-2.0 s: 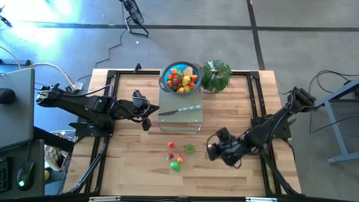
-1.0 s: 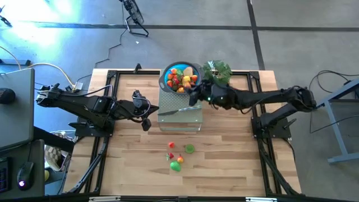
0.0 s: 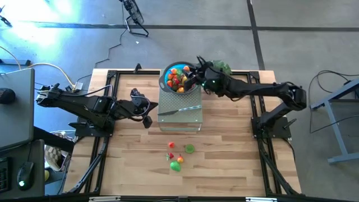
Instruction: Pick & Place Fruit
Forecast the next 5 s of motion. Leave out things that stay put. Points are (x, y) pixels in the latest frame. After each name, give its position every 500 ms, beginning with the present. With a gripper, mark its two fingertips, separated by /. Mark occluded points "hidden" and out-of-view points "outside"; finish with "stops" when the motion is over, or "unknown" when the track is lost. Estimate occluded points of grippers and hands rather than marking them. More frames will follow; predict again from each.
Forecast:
robot's left gripper: (158, 104)/(158, 104) (158, 104)/(158, 104) (158, 104)/(158, 104) (157, 105)/(157, 105) (158, 108)/(158, 108) (158, 109)/(158, 109) (159, 110)/(159, 110) (156, 116)/(156, 116) (154, 117)/(154, 117) stops
robot's right gripper: (183, 70)/(186, 68) (182, 74)/(186, 71) (182, 75)/(188, 69) (183, 87)/(188, 80) (185, 104)/(188, 97) (188, 119)/(189, 116) (192, 131)/(192, 129) (198, 142)/(199, 140) (205, 145)/(206, 143) (202, 146)/(202, 144) (202, 153)/(202, 151)

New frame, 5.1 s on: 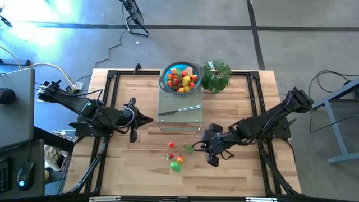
robot's right gripper: (201, 151)/(201, 149) (200, 152)/(201, 144) (197, 155)/(198, 144) (196, 153)/(198, 143) (188, 158)/(189, 147) (188, 159)/(190, 148) (187, 155)/(189, 143) (187, 157)/(189, 144) (188, 154)/(190, 142) stops

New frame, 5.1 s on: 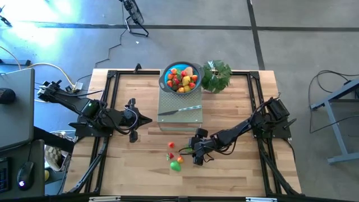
green lime half: (190, 149) (190, 149) (187, 132) (184, 115) (181, 98) (185, 88) (187, 84) (188, 86) stops
robot's left gripper: (152, 120)/(152, 120) (152, 120)/(152, 120) (152, 121)/(152, 121) (152, 120)/(152, 120) (153, 117)/(153, 117) (153, 114)/(153, 114) (153, 114)/(153, 114) (153, 114)/(153, 114) (152, 115)/(152, 115) (153, 123)/(153, 123) (157, 136)/(157, 136)
robot's right gripper: (188, 153)/(189, 145) (188, 154)/(189, 146) (185, 154)/(186, 147) (182, 143)/(183, 135) (178, 103)/(183, 96) (182, 90)/(188, 84) (183, 85)/(191, 79) (183, 89)/(191, 81) (182, 99)/(187, 91) (181, 122)/(182, 115) (183, 129)/(185, 120)

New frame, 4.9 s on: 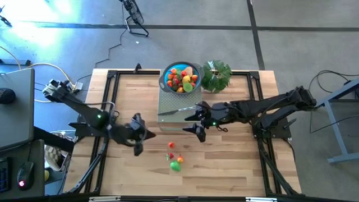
robot's left gripper: (155, 135)/(155, 135) (163, 143)/(163, 143) (163, 149)/(163, 149) (164, 148)/(164, 148) (164, 143)/(166, 144) (161, 140)/(168, 145) (165, 142)/(173, 146) stops

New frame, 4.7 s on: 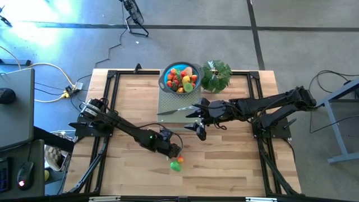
small red-orange fruit: hidden hidden hidden hidden (169, 143) (169, 139) (166, 126) (166, 111) (167, 101) (169, 90) (168, 78)
robot's left gripper: (167, 143)/(176, 148) (168, 144)/(174, 147) (169, 145)/(173, 147) (169, 146)/(173, 149) (168, 145)/(172, 148) (168, 139)/(172, 143) (165, 128)/(167, 132) (166, 109)/(168, 114) (164, 100)/(167, 104) (170, 91)/(173, 94) (167, 76)/(170, 79)

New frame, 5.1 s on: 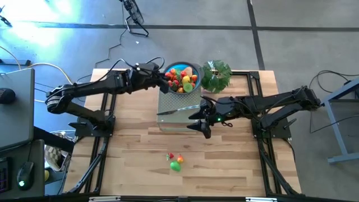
robot's left gripper: (167, 75)/(171, 78) (169, 76)/(174, 80) (167, 84)/(170, 88) (161, 118)/(163, 121) (154, 137)/(156, 141) (157, 145)/(158, 149) (163, 151)/(165, 154) (162, 156)/(163, 160) (163, 154)/(163, 158) (165, 156)/(166, 160) (166, 154)/(167, 158)
robot's right gripper: (188, 126)/(189, 119) (188, 127)/(189, 119) (188, 127)/(189, 119) (188, 127)/(189, 118) (188, 127)/(189, 119) (209, 121)/(209, 113) (228, 115)/(228, 107) stops

